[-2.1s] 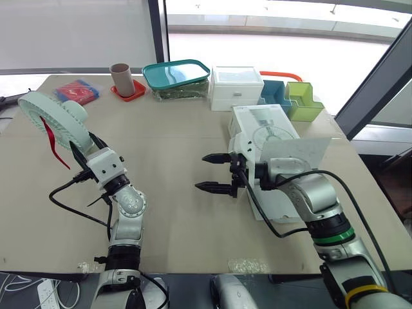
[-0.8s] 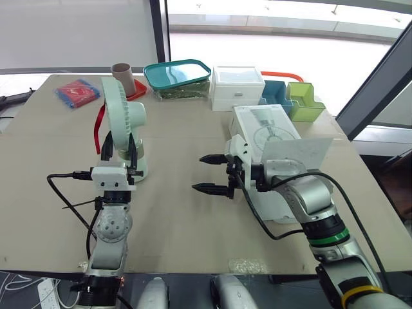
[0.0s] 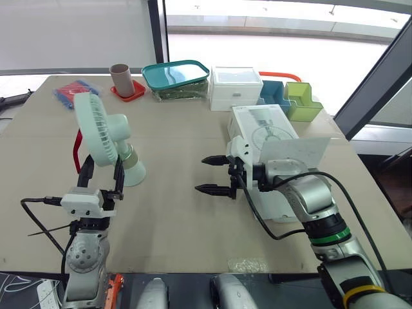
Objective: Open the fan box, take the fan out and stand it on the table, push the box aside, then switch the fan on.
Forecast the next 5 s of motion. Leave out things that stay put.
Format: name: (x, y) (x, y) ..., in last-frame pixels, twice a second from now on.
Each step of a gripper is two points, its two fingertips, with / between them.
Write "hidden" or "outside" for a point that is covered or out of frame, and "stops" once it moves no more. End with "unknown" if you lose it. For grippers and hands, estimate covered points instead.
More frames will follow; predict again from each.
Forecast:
mint green desk fan: (108, 136) (103, 138) (96, 141) (96, 141) (96, 141) (96, 140) (112, 136) (128, 131) (141, 127) (141, 129) (142, 131)
left gripper: (90, 154)/(119, 154) (88, 161)/(129, 165) (61, 158)/(108, 156) (68, 156)/(110, 153) (72, 147)/(109, 142) (75, 148)/(96, 145) (89, 143)/(111, 141) (104, 138)/(126, 137) (116, 133)/(138, 133) stops
right gripper: (201, 161)/(194, 187) (198, 161)/(192, 188) (185, 145)/(178, 171) (179, 145)/(171, 173) (179, 149)/(171, 176) (182, 151)/(173, 178) (174, 145)/(163, 171) (166, 139)/(152, 164) (160, 135)/(145, 155) (159, 136)/(150, 148) (158, 139)/(153, 147)

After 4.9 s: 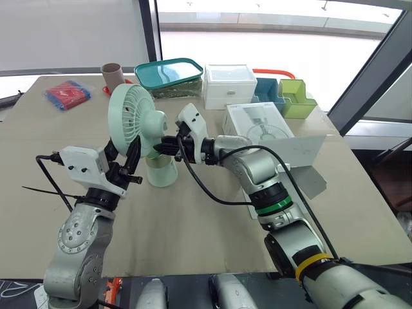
mint green desk fan: (142, 131) (141, 132) (140, 133) (144, 131) (148, 129) (151, 125) (154, 122) (156, 133) (158, 144) (160, 150) (160, 153)
left gripper: (117, 135)/(139, 135) (117, 136)/(139, 136) (116, 136)/(142, 138) (116, 127)/(144, 133) (115, 134)/(142, 142) (113, 152)/(137, 161) (111, 170)/(131, 180) (112, 172)/(130, 183) (116, 175)/(133, 186) (126, 181)/(142, 195) (136, 194)/(150, 210)
right gripper: (158, 139)/(153, 147) (158, 140)/(153, 147) (157, 141)/(151, 149) (159, 140)/(153, 147) (163, 138)/(157, 146) (167, 136)/(161, 144) (170, 134)/(165, 142) (173, 143)/(168, 152) (175, 153)/(170, 161) (177, 158)/(172, 167) (178, 160)/(172, 169)

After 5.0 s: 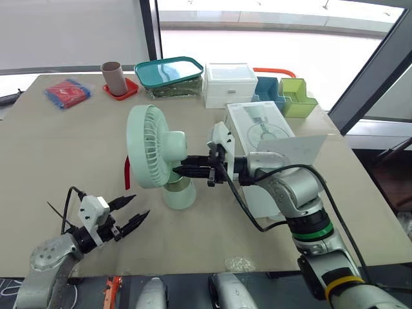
left gripper: (136, 194)/(150, 210) (133, 188)/(148, 202) (135, 182)/(151, 194) (136, 178)/(153, 190) (134, 178)/(151, 191) (133, 179)/(149, 192) (136, 173)/(151, 186) (137, 178)/(153, 190) (115, 173)/(129, 179) (117, 182)/(130, 189) (122, 184)/(135, 194)

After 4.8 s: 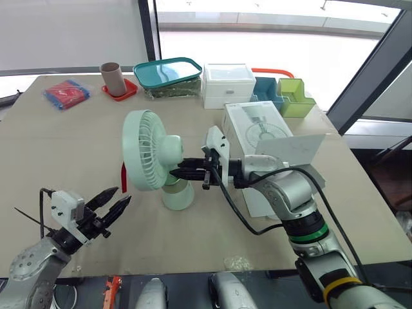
mint green desk fan: (156, 156) (154, 157) (151, 160) (150, 162) (151, 162) stops
left gripper: (118, 187)/(131, 196) (128, 180)/(142, 191) (135, 180)/(149, 192) (140, 181)/(155, 194) (141, 181)/(156, 194) (143, 181)/(159, 194) stops
right gripper: (175, 164)/(169, 172) (173, 164)/(167, 172) (170, 166)/(165, 175) (169, 169)/(163, 178) (170, 169)/(164, 178) stops

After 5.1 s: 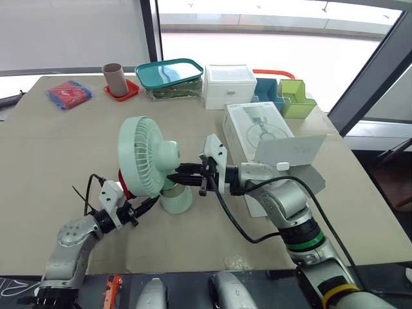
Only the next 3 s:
mint green desk fan: (153, 162) (157, 164) (161, 162) stops
left gripper: (144, 182)/(160, 196) (129, 182)/(138, 193) (133, 184)/(145, 196) (131, 187)/(147, 202) (130, 189)/(139, 199) (129, 187)/(132, 191) (126, 185)/(139, 200)
right gripper: (172, 168)/(166, 176) (174, 169)/(169, 178) (179, 167)/(171, 190) (188, 167)/(180, 197) (207, 169)/(201, 199) (229, 164)/(219, 193) (241, 168)/(231, 197)

